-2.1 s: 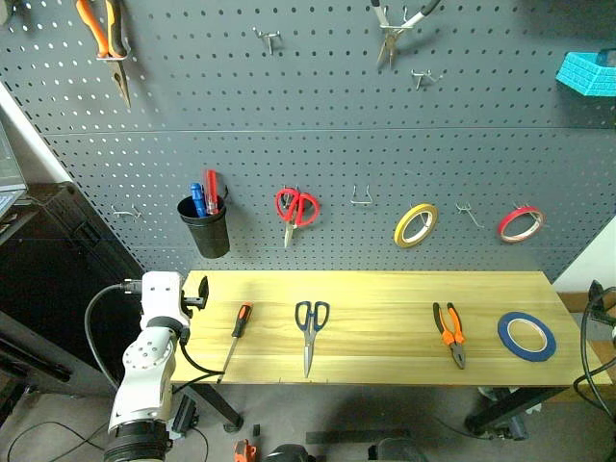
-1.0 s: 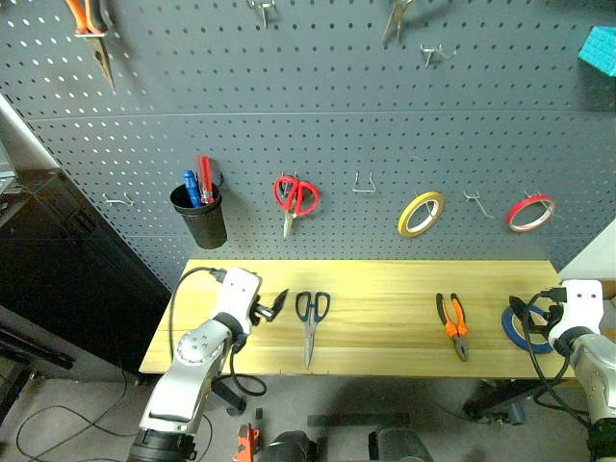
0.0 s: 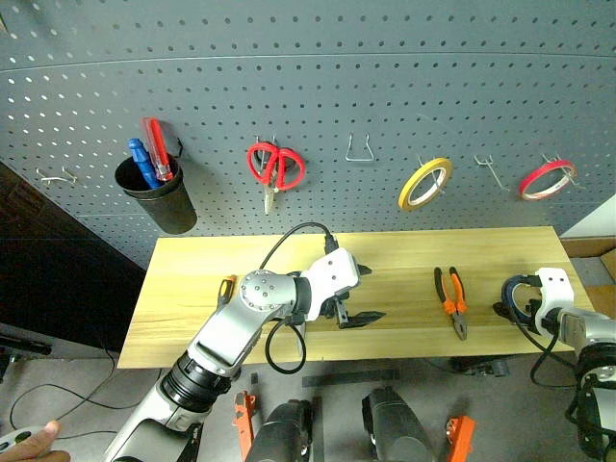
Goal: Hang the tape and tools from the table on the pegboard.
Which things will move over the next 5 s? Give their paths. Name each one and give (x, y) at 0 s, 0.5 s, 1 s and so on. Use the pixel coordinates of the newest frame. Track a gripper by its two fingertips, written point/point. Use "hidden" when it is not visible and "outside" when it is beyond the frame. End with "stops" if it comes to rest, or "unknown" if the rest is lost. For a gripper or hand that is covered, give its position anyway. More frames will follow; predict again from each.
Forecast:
blue tape roll: (530, 301) (536, 288) (544, 272) (523, 190) (497, 176) (472, 181) (470, 179) (467, 177) (462, 175) (457, 175) (452, 172)
orange and black pliers: (451, 301) (451, 301) (451, 301) (448, 298) (447, 296) (447, 296) (445, 296) (442, 295) (439, 294) (424, 282) (381, 217)
blue-handled scissors: (303, 309) (303, 309) (302, 309) (299, 309) (296, 309) (296, 309) (294, 309) (292, 309) (291, 309) stops
orange and black screwdriver: (218, 316) hidden hidden hidden (212, 317) hidden hidden hidden hidden hidden (202, 319)
left gripper: (372, 271)/(386, 314) (360, 266)/(374, 307) (345, 260)/(360, 299) (361, 234)/(382, 273) (362, 219)/(389, 254) (338, 219)/(362, 256) (338, 243)/(353, 283) (339, 249)/(354, 288) (337, 251)/(352, 290) (324, 248)/(343, 285) (279, 226)/(311, 253)
right gripper: (493, 307)/(528, 302) (508, 301)/(529, 296) (525, 292)/(533, 287) (484, 214)/(496, 211) (462, 205)/(483, 200) (441, 257)/(485, 248) (431, 294)/(461, 291) (434, 303)/(454, 302) (434, 302)/(447, 301) (420, 291)/(432, 289) (373, 232)/(390, 229)

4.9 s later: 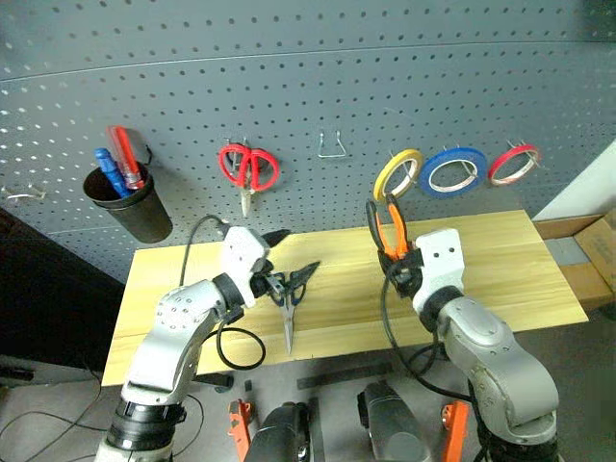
blue tape roll: (453, 171) (447, 172) (448, 172) (447, 172) (453, 175) (457, 175) (457, 175) (458, 175) (459, 176) (462, 176) (467, 177)
orange and black pliers: (391, 242) (344, 120) (301, 72) (316, 98) (328, 119) (338, 130) (341, 131) (342, 131) (344, 132) (346, 131) (352, 131)
blue-handled scissors: (288, 307) (284, 308) (284, 308) (285, 306) (288, 305) (289, 305) (290, 305) (290, 305) (284, 298) (269, 289) (264, 247)
left gripper: (291, 231)/(321, 261) (231, 205)/(271, 221) (235, 197)/(276, 216) (245, 195)/(288, 214) (257, 231)/(294, 248) (270, 276)/(302, 290) (280, 302)/(304, 307) (286, 308)/(301, 309) (279, 303)/(287, 304) (261, 302)/(269, 304) (257, 264)/(267, 267)
right gripper: (383, 253)/(398, 250) (333, 147)/(356, 146) (294, 109)/(316, 108) (309, 127)/(328, 126) (314, 193)/(335, 179) (315, 262)/(338, 231) (319, 302)/(338, 263) (323, 316)/(341, 273) (369, 302)/(386, 263) (368, 286)/(388, 246) (369, 269)/(390, 227)

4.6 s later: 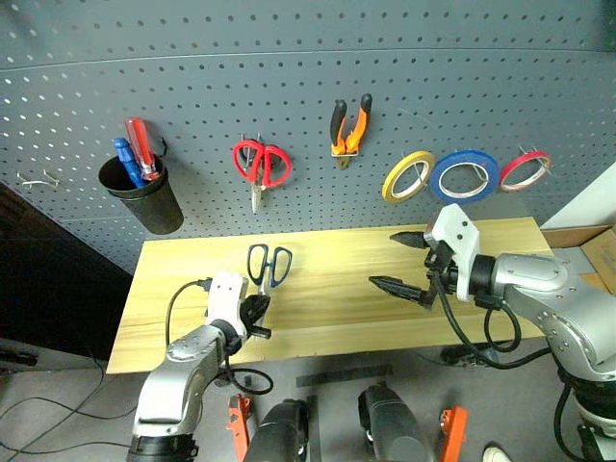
blue-handled scissors: (266, 282) (264, 238) (262, 195) (261, 188) (266, 189) (272, 187) (261, 190) (259, 190) (265, 188) (271, 187) (271, 187)
orange and black screwdriver: (210, 315) (212, 313) (213, 312) (213, 312) hidden (214, 311) (210, 314) (208, 312) (199, 248) (174, 162) (113, 78)
left gripper: (259, 295)/(268, 297) (257, 256)/(266, 259) (255, 217)/(265, 220) (257, 209)/(268, 213) (231, 245)/(249, 248) (183, 300)/(215, 303) (199, 306)/(226, 309) (207, 295)/(218, 297) (195, 231)/(208, 232) (165, 147)/(183, 146) (96, 67)/(121, 65)
right gripper: (369, 278)/(389, 237) (369, 267)/(390, 225) (369, 256)/(391, 213) (361, 241)/(386, 196) (341, 254)/(368, 217) (310, 286)/(341, 261) (298, 298)/(326, 266) (305, 297)/(332, 262) (319, 274)/(342, 231) (329, 250)/(351, 201) (330, 232)/(352, 183)

